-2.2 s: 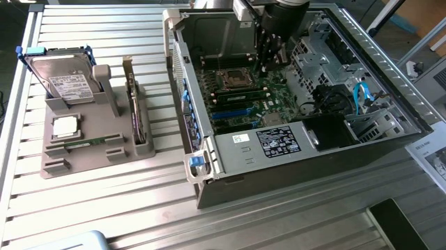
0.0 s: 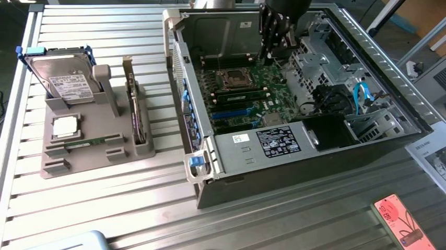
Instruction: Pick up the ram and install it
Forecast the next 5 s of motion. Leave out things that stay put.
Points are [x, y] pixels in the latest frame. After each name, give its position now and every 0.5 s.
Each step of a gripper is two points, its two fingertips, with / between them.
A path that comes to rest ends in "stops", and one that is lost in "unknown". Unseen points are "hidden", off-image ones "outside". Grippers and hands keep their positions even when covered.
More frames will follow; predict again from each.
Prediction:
gripper: [256, 102]/[257, 108] [256, 102]/[257, 108] [256, 102]/[257, 108] [257, 105]/[257, 105] [257, 105]/[257, 105] [257, 105]/[257, 105] [257, 105]/[257, 105] [261, 105]/[261, 105] [273, 105]/[273, 105] [280, 105]/[281, 105] [281, 105]/[281, 105]

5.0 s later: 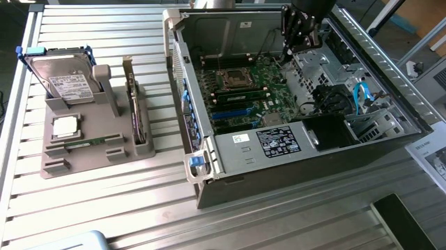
gripper: [281, 105]/[281, 105] [280, 106]/[280, 106] [280, 108]/[280, 108] [280, 109]/[280, 109] [279, 110]/[280, 110] [279, 111]/[279, 111] stops

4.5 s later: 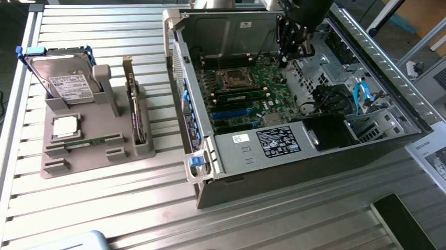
gripper: [277, 112]/[278, 112] [277, 113]/[277, 114] [276, 115]/[276, 115] [274, 116]/[274, 116] [273, 118]/[273, 118] [272, 119]/[272, 119] [271, 121]/[271, 121] [270, 122]/[270, 123] [270, 124]/[270, 124] stops

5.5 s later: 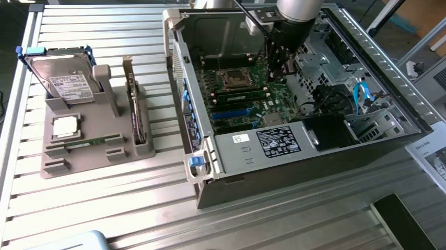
gripper: [268, 127]/[268, 127] [268, 128]/[268, 128] [267, 130]/[267, 130] [267, 131]/[267, 131] [266, 132]/[266, 132] [266, 133]/[266, 134] stops

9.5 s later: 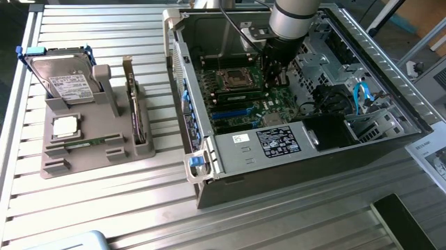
gripper: [265, 138]/[265, 138] [265, 135]/[265, 136] [266, 135]/[266, 135] [266, 135]/[266, 135] [261, 135]/[261, 135] [256, 134]/[256, 135] [253, 134]/[253, 135] [248, 134]/[249, 134] [245, 134]/[245, 134] stops

